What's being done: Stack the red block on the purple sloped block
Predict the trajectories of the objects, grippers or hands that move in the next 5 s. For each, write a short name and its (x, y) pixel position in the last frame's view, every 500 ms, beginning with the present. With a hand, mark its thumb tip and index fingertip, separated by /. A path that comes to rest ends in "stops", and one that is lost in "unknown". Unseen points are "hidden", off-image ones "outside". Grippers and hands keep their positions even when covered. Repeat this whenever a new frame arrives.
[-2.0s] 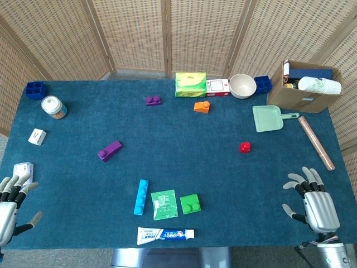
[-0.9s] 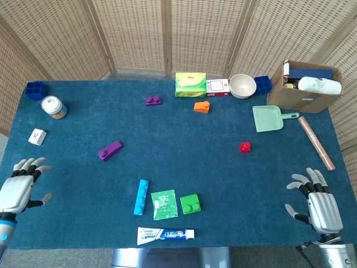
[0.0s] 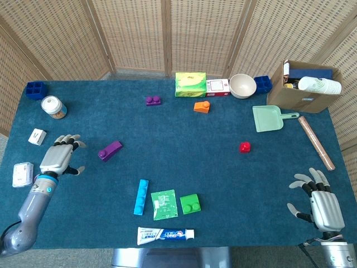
purple sloped block: (110, 151) (110, 151) (110, 151) (110, 151) (110, 154) (110, 154) (120, 155) (141, 166) (163, 170) (183, 168) (195, 166)
left robot hand: (84, 167)/(86, 146) (98, 164)/(99, 145) (106, 163)/(106, 144) (108, 163)/(108, 145) (108, 162)/(107, 149) (107, 161)/(107, 149) (116, 161)/(118, 149) (134, 169)/(141, 159) (155, 172)/(163, 163) (175, 169)/(183, 161) (188, 168)/(195, 160)
right robot hand: (288, 204)/(289, 187) (288, 205)/(289, 188) (288, 207)/(290, 190) (290, 209)/(292, 191) (293, 210)/(296, 193) (294, 210)/(298, 193) (293, 210)/(297, 193) (292, 209)/(295, 192) (289, 209)/(293, 193) (288, 211)/(291, 195) (295, 213)/(298, 196)

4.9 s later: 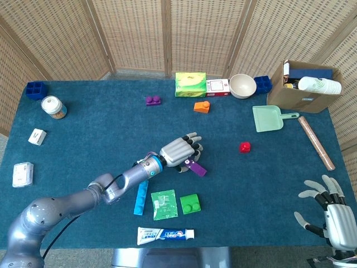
left robot hand: (188, 168)/(195, 161) (189, 165)/(196, 158) (191, 164)/(206, 147) (189, 161)/(206, 141) (162, 162)/(178, 139) (107, 173)/(118, 148) (56, 192)/(63, 165) (57, 196)/(63, 170) (62, 195)/(69, 170) (63, 197)/(70, 171) (61, 198)/(68, 173)
right robot hand: (295, 213)/(298, 196) (294, 212)/(298, 195) (298, 212)/(302, 195) (297, 211)/(301, 194) (286, 202)/(290, 186) (265, 187)/(270, 167) (244, 173)/(247, 144) (232, 161)/(236, 138) (233, 153)/(237, 135) (240, 154)/(243, 138) (244, 155)/(243, 141)

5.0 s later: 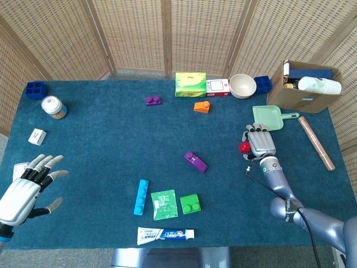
red block: (245, 147) (245, 147) (244, 147) (244, 147) (243, 147) (237, 147) (221, 151) (205, 154) (196, 154) stops
left robot hand: (61, 198)/(68, 173) (61, 199)/(67, 173) (60, 199)/(66, 174) (59, 200)/(65, 174) (59, 200)/(64, 175) (58, 200)/(64, 175) (59, 203)/(65, 178) (59, 205)/(66, 180) (58, 207)/(64, 182) stops
right robot hand: (244, 155)/(243, 141) (244, 154)/(243, 141) (244, 153)/(242, 141) (244, 152)/(242, 142) (242, 152)/(241, 142) (237, 153)/(236, 142) (222, 157)/(219, 146) (206, 160)/(202, 149) (198, 160)/(193, 149) stops

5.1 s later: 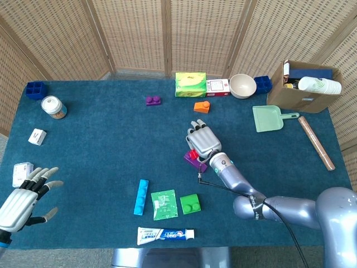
right robot hand: (197, 159)/(192, 149) (197, 160)/(191, 150) (196, 159)/(190, 149) (195, 160)/(189, 150) (196, 159)/(190, 149) (195, 161)/(188, 151) (195, 162)/(188, 150) (194, 162)/(183, 141) (198, 159)/(188, 135) (204, 156)/(193, 135) (189, 168)/(188, 143)

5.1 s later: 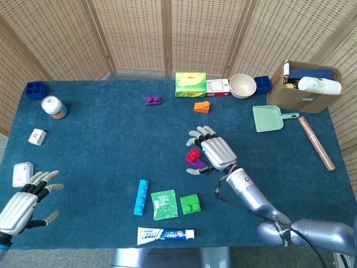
left robot hand: (58, 212)/(64, 186) (56, 212)/(62, 184) (81, 201)/(93, 173) (126, 191)/(141, 163) (168, 188)/(180, 161) (192, 183)/(202, 158) (201, 182)/(210, 159) (195, 183)/(205, 160) (197, 185)/(207, 161) (196, 183)/(207, 157) (183, 175)/(193, 146)
right robot hand: (186, 170)/(187, 145) (192, 160)/(195, 127) (236, 153)/(246, 118) (266, 163)/(280, 128) (280, 167)/(295, 131) (288, 168)/(305, 132) (292, 170)/(311, 134) (292, 170)/(310, 134) (293, 170)/(312, 134) (294, 170)/(314, 133) (296, 170)/(316, 134)

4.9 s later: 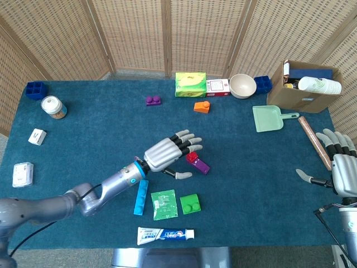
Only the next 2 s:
left robot hand: (192, 174)/(202, 147) (141, 179)/(150, 147) (71, 198)/(73, 164) (27, 217)/(23, 183) (21, 219)/(16, 184)
right robot hand: (296, 170)/(316, 133) (293, 172)/(311, 136) (287, 180)/(302, 144) (284, 188)/(296, 152) (284, 189)/(297, 153)

